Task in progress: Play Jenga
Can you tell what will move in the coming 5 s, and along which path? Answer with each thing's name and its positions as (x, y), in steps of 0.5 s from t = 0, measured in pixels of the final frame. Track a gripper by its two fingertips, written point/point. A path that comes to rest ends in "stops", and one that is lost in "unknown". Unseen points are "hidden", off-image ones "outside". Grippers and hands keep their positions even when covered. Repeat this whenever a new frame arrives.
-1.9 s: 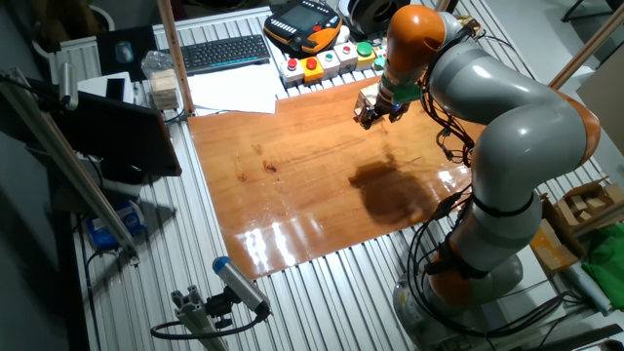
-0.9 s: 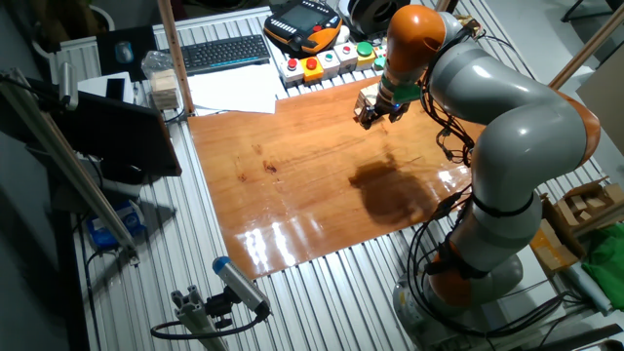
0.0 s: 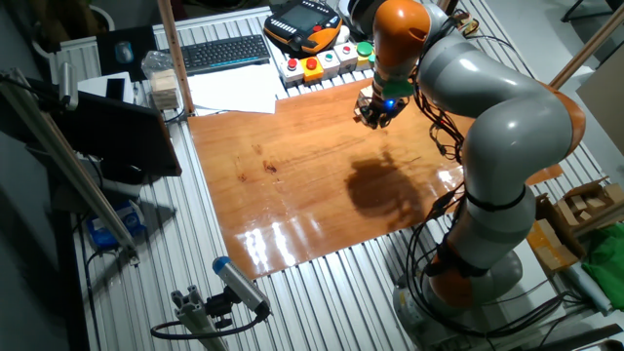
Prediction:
gripper: (374, 126)/(379, 125) (378, 126)/(378, 126) (378, 125)/(378, 125) (373, 125)/(373, 125) (367, 125)/(367, 125) (363, 125)/(363, 125) stops

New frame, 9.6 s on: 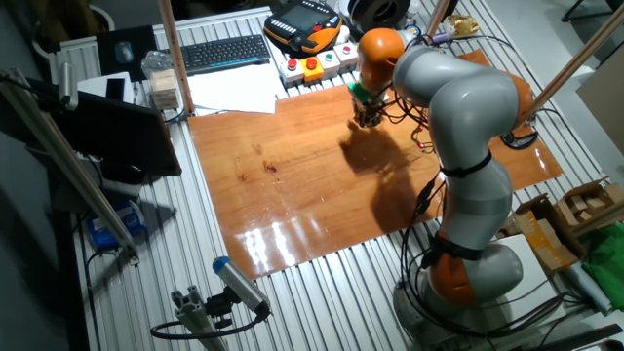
gripper: (361, 123)/(361, 124) (361, 124)/(361, 124) (361, 124)/(361, 124) (359, 120)/(359, 120) (357, 118)/(357, 118) (353, 112)/(358, 120) (349, 107)/(359, 122) stops

